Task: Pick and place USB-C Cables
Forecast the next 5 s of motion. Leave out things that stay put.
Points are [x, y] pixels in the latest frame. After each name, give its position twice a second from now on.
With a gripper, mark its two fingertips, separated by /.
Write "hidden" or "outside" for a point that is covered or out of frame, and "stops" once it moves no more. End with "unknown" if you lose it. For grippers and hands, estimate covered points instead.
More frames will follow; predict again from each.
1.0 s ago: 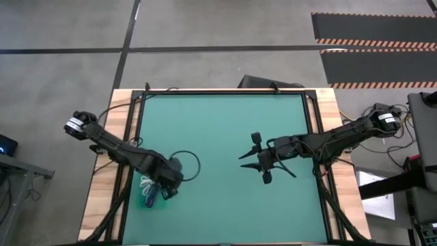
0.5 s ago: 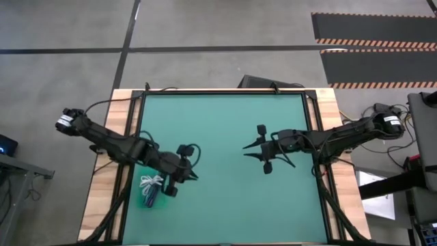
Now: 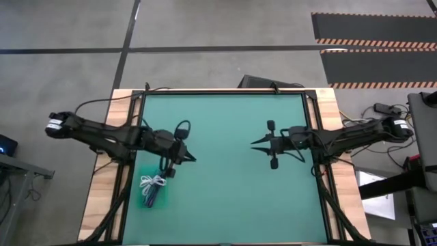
robot's left gripper: [196, 161]/[196, 161] [185, 156]/[185, 156] [179, 156]/[179, 156] [178, 157]/[178, 157] [178, 156]/[178, 156] [179, 158]/[179, 158] [181, 160]/[181, 160] [181, 162]/[181, 162] stops
robot's right gripper: [250, 146]/[250, 144] [261, 144]/[261, 142] [272, 140]/[272, 138] [278, 141]/[278, 139] stops

